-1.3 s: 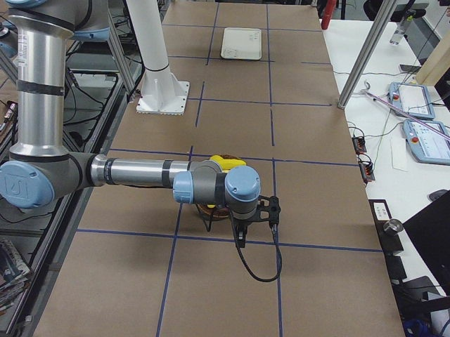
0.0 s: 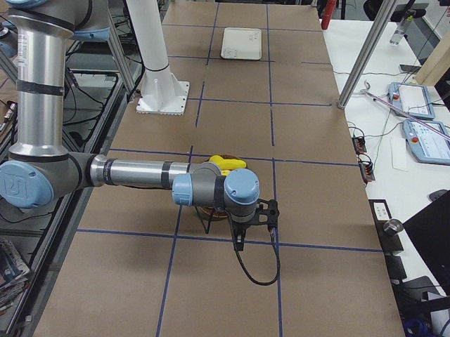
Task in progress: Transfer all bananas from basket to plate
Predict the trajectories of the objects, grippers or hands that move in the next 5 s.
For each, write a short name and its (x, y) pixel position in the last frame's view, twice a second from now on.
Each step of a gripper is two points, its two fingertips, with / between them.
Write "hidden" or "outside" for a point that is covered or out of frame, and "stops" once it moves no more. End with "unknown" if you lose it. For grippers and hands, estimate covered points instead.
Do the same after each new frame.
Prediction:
robot's right gripper: (241, 218)/(239, 244) (241, 218)/(239, 244) (242, 217)/(240, 242) (245, 212)/(244, 238) (241, 193)/(242, 217) (229, 180)/(229, 202) (219, 175)/(219, 197) (218, 171)/(217, 191) (215, 178)/(214, 197) (213, 183)/(212, 202) (211, 184)/(210, 202)

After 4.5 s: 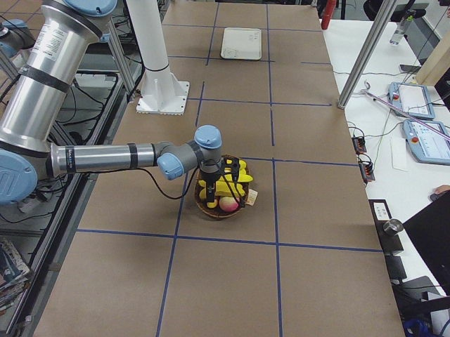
yellow banana: (221, 188) (221, 188) (222, 188) (224, 188) (225, 188) (227, 189) (228, 184) (230, 170) (232, 156) (237, 136) (250, 101)
robot's right gripper: (213, 183)/(212, 202) (211, 184)/(210, 202) (209, 185)/(208, 201) (209, 188)/(208, 202) (209, 190)/(208, 201) (209, 192)/(209, 200) (211, 190)/(211, 198) (212, 182)/(211, 190) (211, 159)/(211, 168) (224, 134)/(224, 143) (240, 95)/(240, 103)

